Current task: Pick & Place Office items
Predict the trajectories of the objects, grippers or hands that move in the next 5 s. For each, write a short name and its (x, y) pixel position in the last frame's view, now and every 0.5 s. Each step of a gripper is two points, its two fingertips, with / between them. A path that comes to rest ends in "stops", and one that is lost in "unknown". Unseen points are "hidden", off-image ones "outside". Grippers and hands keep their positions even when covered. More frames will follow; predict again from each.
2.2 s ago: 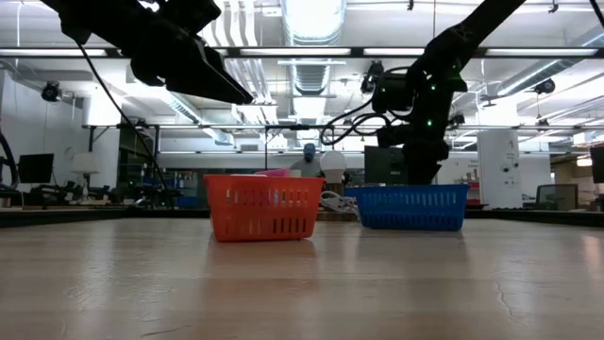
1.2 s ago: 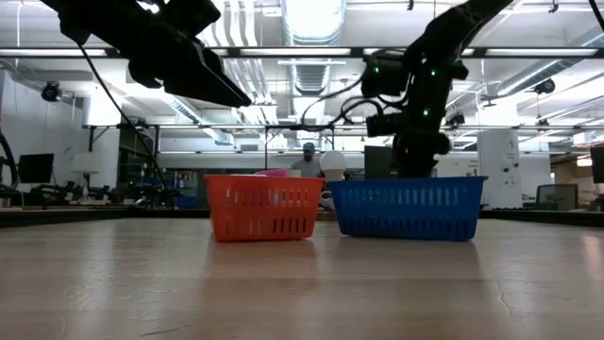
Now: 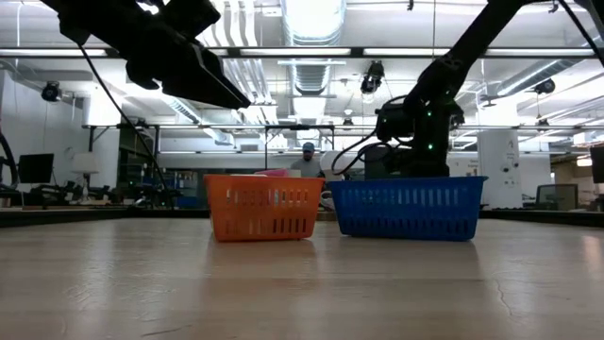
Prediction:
blue plastic basket: (407, 208) (407, 208) (407, 208) (407, 208) (407, 208) (407, 208) (407, 208) (407, 208) (407, 208) (417, 208) (428, 208)
small flat grey item: hidden hidden hidden hidden (333, 122) (358, 94) (375, 95) (368, 132) (361, 169) hidden hidden
robot's right gripper: (420, 225)/(421, 224) (419, 227)/(420, 226) (415, 220)/(415, 219) (372, 188)/(372, 189) (322, 115)/(321, 118) (354, 91)/(350, 96) (376, 82)/(371, 88) (375, 123)/(371, 129) (370, 174)/(366, 177) (388, 172)/(383, 175) (393, 188)/(389, 191)

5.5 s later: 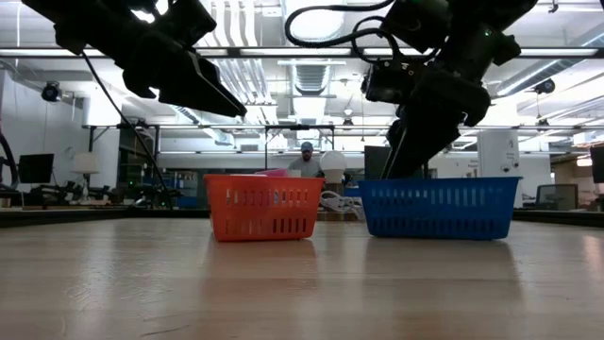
robot's left gripper: (247, 113)/(237, 114) (247, 113)/(237, 114) (187, 160)/(141, 148) (78, 142)/outside (46, 189)/outside outside outside outside outside outside outside
robot's right gripper: (391, 184)/(384, 189) (334, 64)/(328, 78) (379, 31)/(365, 51) (389, 39)/(374, 58) (388, 45)/(375, 62) (392, 57)/(377, 73) stops

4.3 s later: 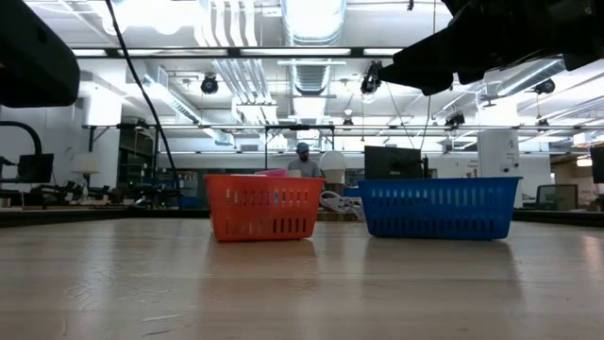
white power adapter: hidden hidden hidden hidden (212, 23) (241, 50) (262, 96) (259, 128) (256, 150) (255, 162) (249, 165)
robot's left gripper: outside outside outside outside outside (263, 43)/(256, 36) (275, 103)/(272, 99) (270, 130)/(266, 128) (270, 156)/(264, 157) (268, 164)/(259, 168) (265, 167)/(254, 172)
robot's right gripper: (393, 61)/(379, 76) (393, 61)/(379, 76) (393, 61)/(379, 76) (393, 61)/(379, 75) (400, 29)/(382, 45) (411, 57)/(395, 67) (414, 63)/(398, 72) stops

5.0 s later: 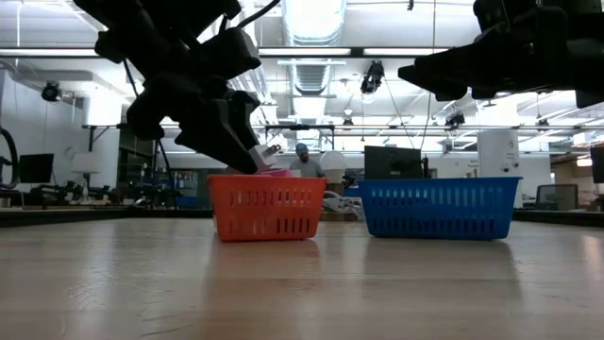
white power adapter: (249, 165) (249, 165) (247, 165) (243, 170) (238, 174) stops
robot's left gripper: (265, 167)/(254, 172) (264, 167)/(253, 172) (263, 168)/(251, 173) (260, 169)/(247, 173) (263, 169)/(242, 172) (266, 105)/(247, 94) (239, 36)/(215, 13) outside outside outside (137, 14)/outside
robot's right gripper: (413, 65)/(398, 74) (413, 65)/(398, 74) (414, 65)/(398, 74) (414, 65)/(398, 74) (414, 65)/(398, 74) (414, 65)/(398, 75) (413, 62)/(397, 72) (449, 15)/(425, 37) outside/(474, 6) outside/(494, 1) outside/(508, 13)

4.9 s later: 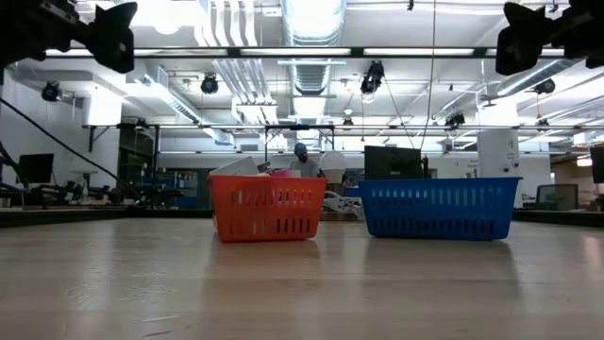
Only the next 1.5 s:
robot's left gripper: (137, 6)/outside (139, 44)/(93, 13) (146, 76)/(113, 53) (152, 90)/(127, 71)
robot's right gripper: outside/(507, 7) (543, 23)/(499, 47) (510, 60)/(480, 76) (486, 86)/(467, 96)

